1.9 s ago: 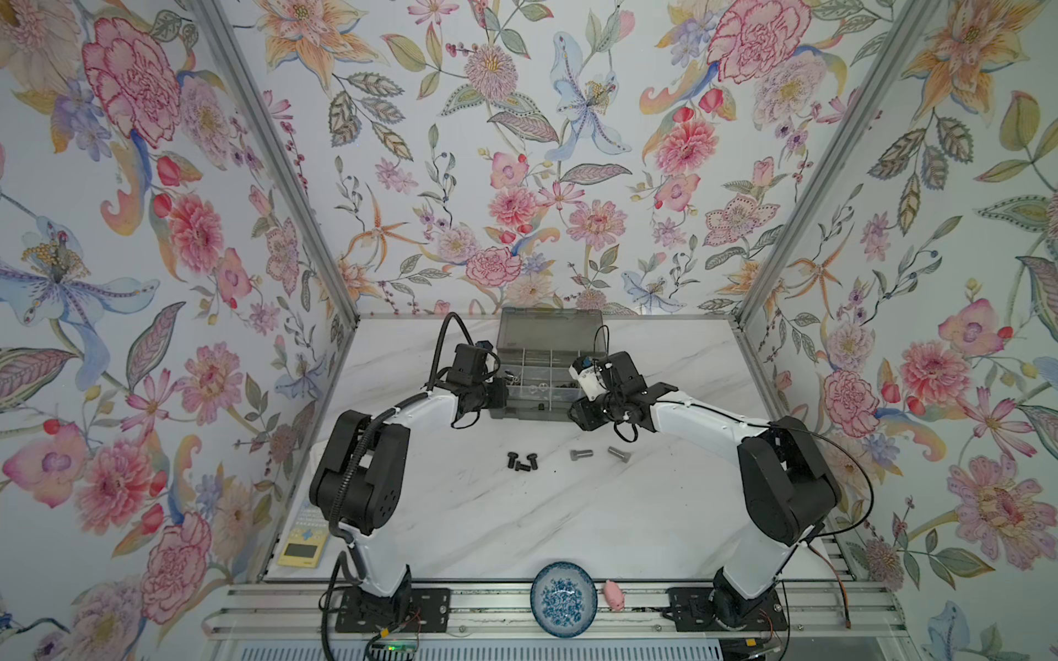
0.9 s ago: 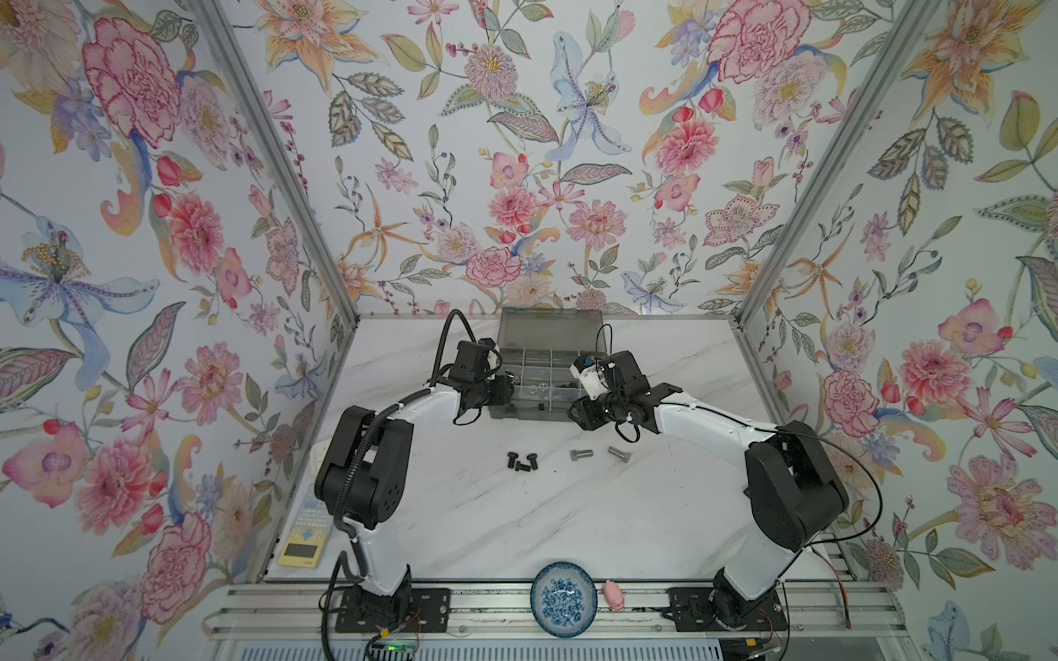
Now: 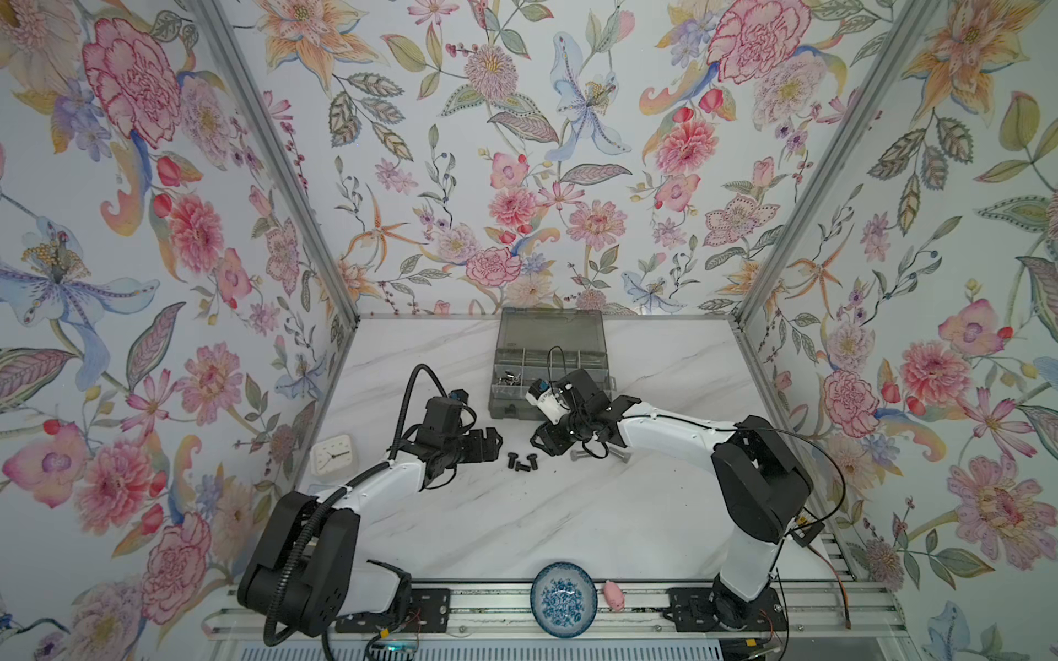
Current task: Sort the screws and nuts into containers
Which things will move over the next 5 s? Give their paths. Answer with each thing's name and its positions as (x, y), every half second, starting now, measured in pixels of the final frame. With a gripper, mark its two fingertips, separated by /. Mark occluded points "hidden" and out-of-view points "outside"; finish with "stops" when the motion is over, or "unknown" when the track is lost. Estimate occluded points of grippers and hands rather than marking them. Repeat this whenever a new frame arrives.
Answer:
robot's left gripper: (467, 443)/(501, 440) (477, 454)/(508, 455) (487, 452)/(516, 454) (490, 451)/(518, 455) (490, 457)/(508, 460) (491, 459)/(505, 461) (494, 460)/(503, 461) (500, 444)/(509, 445) (496, 396)/(505, 396) stops
robot's right gripper: (533, 442)/(546, 430) (532, 445)/(546, 433) (534, 445)/(549, 434) (539, 448)/(554, 438) (540, 449)/(555, 439) (541, 451)/(556, 440) (541, 451)/(556, 440) (546, 436)/(561, 426) (561, 426)/(578, 417) stops

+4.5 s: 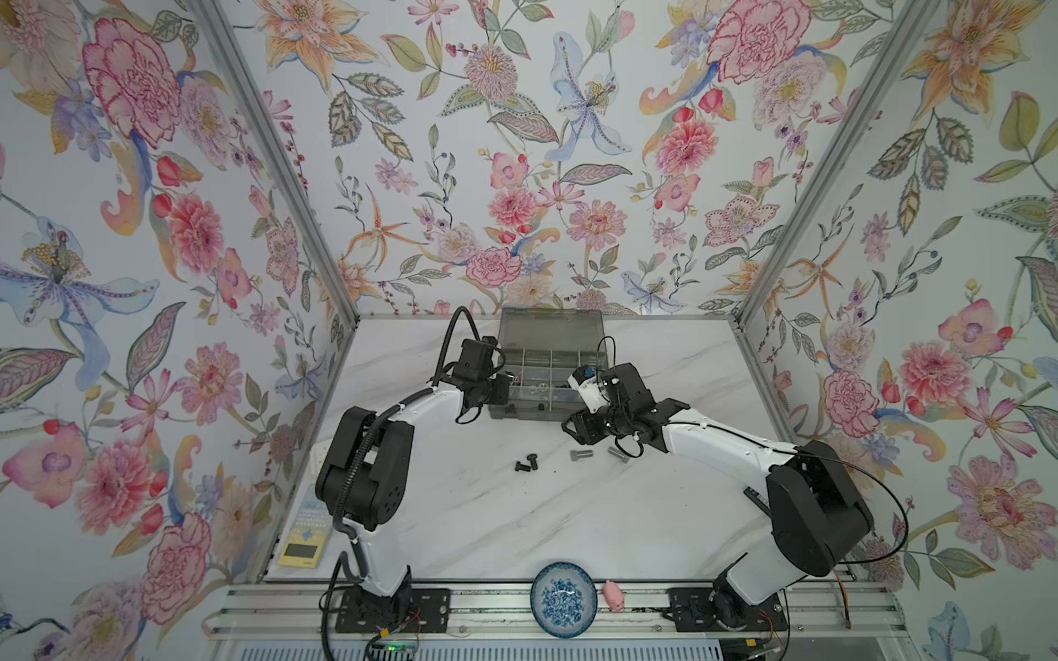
robot's left gripper: (497, 387)/(505, 388) (496, 388)/(505, 389) (496, 389)/(505, 390) (495, 391)/(504, 392) (490, 391)/(508, 393) (484, 387)/(515, 390) (497, 452)/(530, 462) (502, 460)/(533, 472) (492, 455)/(524, 468) (492, 451)/(524, 464) (500, 455)/(524, 465)

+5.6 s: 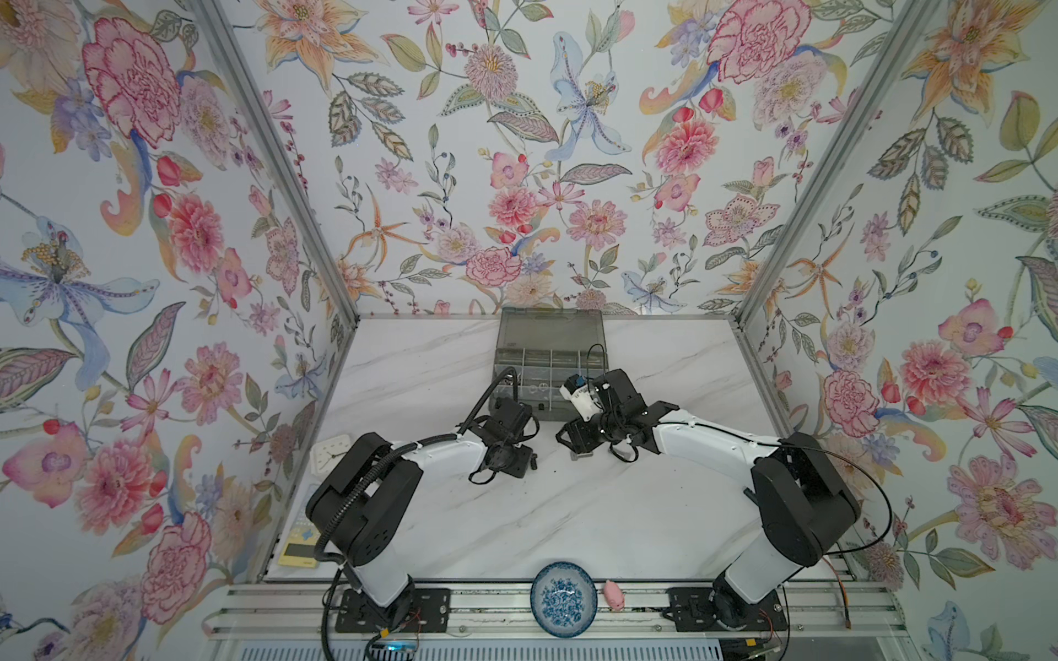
robot's left gripper: (512, 458)/(526, 464) (514, 460)/(523, 464) (510, 451)/(519, 454) (503, 394)/(512, 397) (508, 389)/(516, 392) (506, 391)/(520, 396) (501, 382)/(523, 389) (467, 395)/(506, 401) (453, 408)/(493, 410) stops
robot's right gripper: (558, 438)/(574, 428) (558, 438)/(574, 428) (558, 438)/(574, 428) (558, 438)/(574, 428) (559, 439)/(576, 429) (559, 438)/(576, 428) (554, 442)/(571, 432) (526, 455)/(545, 446) (519, 460)/(538, 451) (523, 461)/(537, 455) (527, 458)/(532, 456)

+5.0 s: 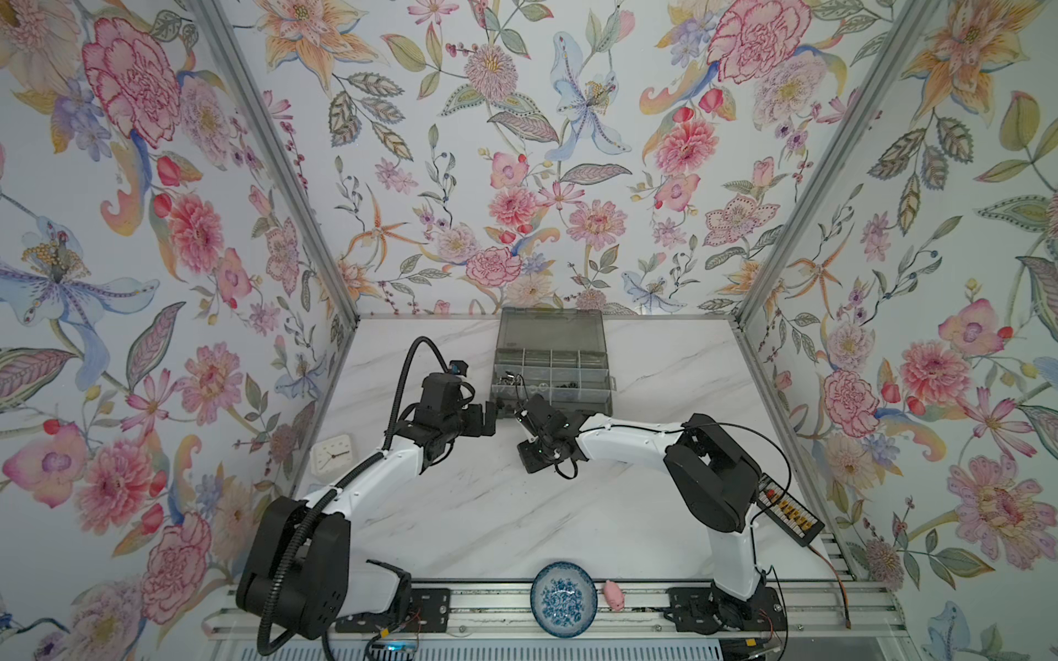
robot's right gripper: (527, 458)/(532, 456) (524, 445)/(529, 442) (531, 389)/(536, 386) (532, 395)/(536, 392) (536, 396)/(540, 393) (531, 400)/(544, 390) (549, 413)/(566, 400) (570, 443)/(583, 426) (571, 458)/(583, 441) (570, 465)/(582, 450) (570, 465)/(578, 457)

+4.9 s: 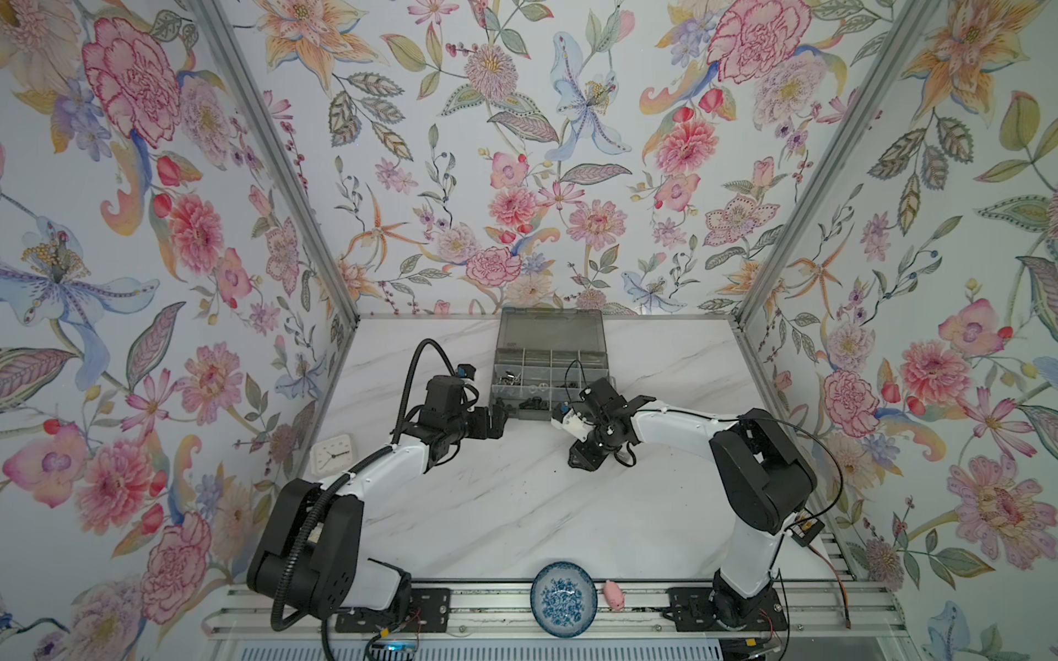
robot's right gripper: (570, 465)/(578, 456) (565, 467)/(572, 458) (565, 464)/(570, 458) (569, 442)/(574, 438) (571, 395)/(578, 390) (568, 396)/(574, 391) (566, 397)/(577, 388) (579, 409)/(595, 396) (601, 439)/(622, 427) (611, 456)/(633, 447) (613, 463)/(634, 454)

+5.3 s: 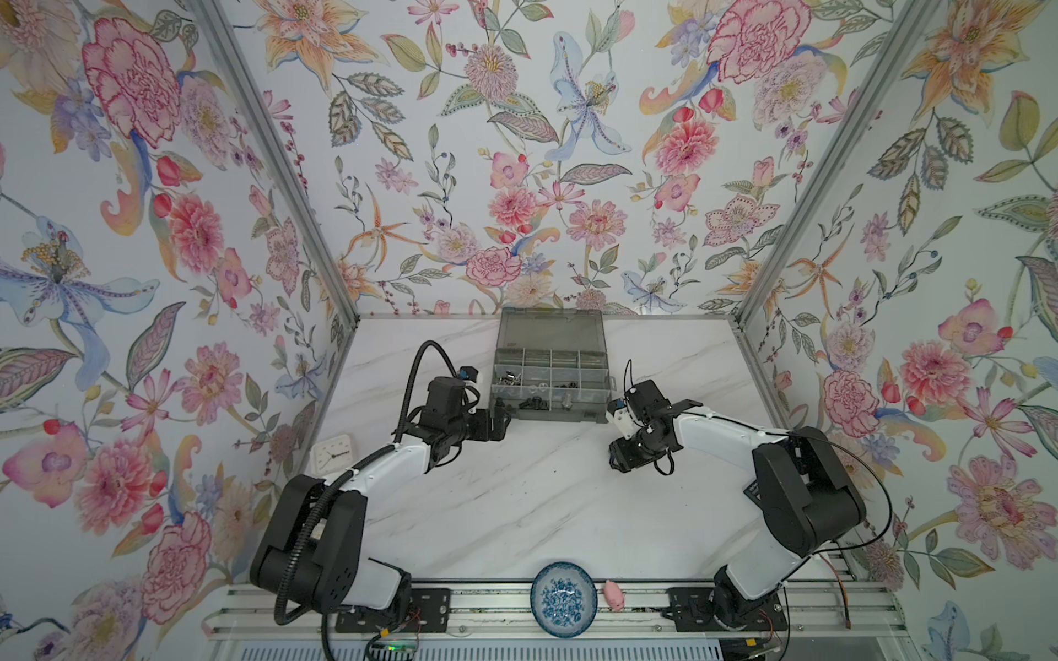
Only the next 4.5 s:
silver bolt: hidden hidden hidden (611, 425) (604, 391) (593, 377) (588, 384) (582, 392) stops
robot's right gripper: (612, 466)/(630, 459) (613, 465)/(624, 461) (613, 462)/(619, 460) (611, 437)/(617, 435) (606, 384)/(612, 380) (586, 385)/(591, 382) (575, 398)/(580, 394) (577, 402)/(582, 398) (581, 405)/(586, 401) (581, 407)/(591, 399)

